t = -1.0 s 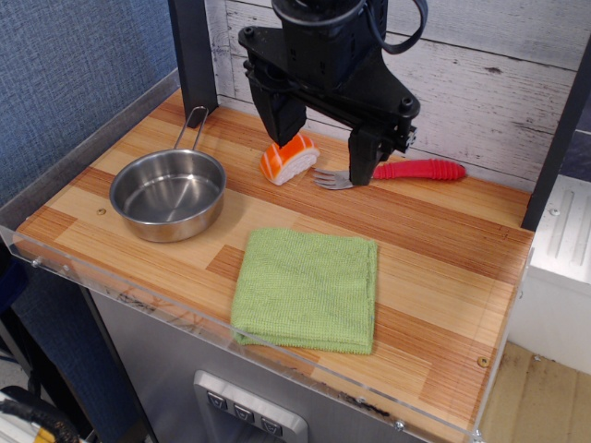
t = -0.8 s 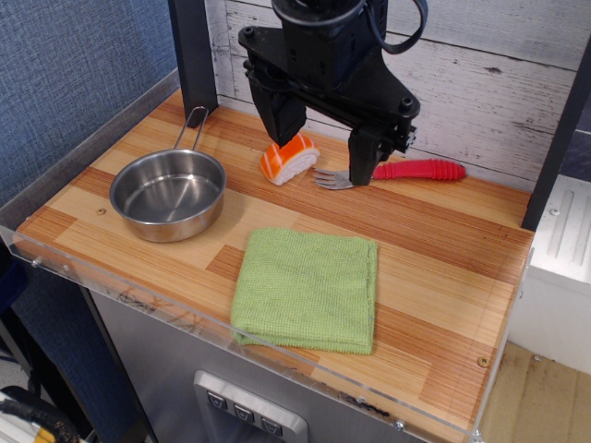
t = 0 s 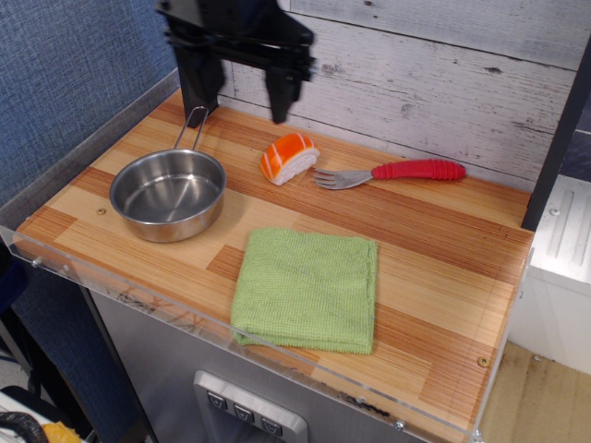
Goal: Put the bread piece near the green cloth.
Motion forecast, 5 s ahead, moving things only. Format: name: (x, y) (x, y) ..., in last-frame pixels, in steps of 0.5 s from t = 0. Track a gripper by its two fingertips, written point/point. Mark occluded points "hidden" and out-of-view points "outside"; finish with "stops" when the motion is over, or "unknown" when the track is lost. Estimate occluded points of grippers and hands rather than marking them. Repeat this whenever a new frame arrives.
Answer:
salmon sushi toy: (289, 158) (289, 158) (289, 158) (289, 158) (289, 158) (289, 160) (290, 161) (281, 159) (260, 143) (285, 153) (337, 193)
red-handled fork: (392, 173) (392, 173) (392, 173) (392, 173) (394, 173) (397, 177) (402, 196) stops
black robot gripper: (207, 103)/(279, 123) (208, 127)/(269, 142) (211, 147)/(266, 160) (237, 150)/(290, 165) (255, 158)/(306, 175) (262, 169)/(310, 186) (271, 167)/(307, 182) (261, 166)/(299, 181) (239, 150)/(280, 165) (264, 158)/(309, 177) (315, 196)/(361, 221)

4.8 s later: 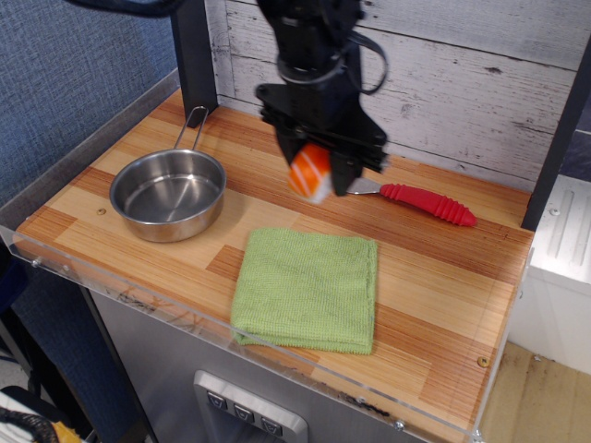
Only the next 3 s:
salmon sushi toy: (316, 169) (360, 224) (376, 261) (391, 297) (397, 304) (400, 303) (403, 303)
black robot gripper: (294, 172)/(340, 195) (339, 227)/(385, 254) (353, 264)/(396, 294) (367, 301)/(407, 334) (369, 281)/(415, 317) (368, 247)/(423, 286) (367, 212)/(431, 255)

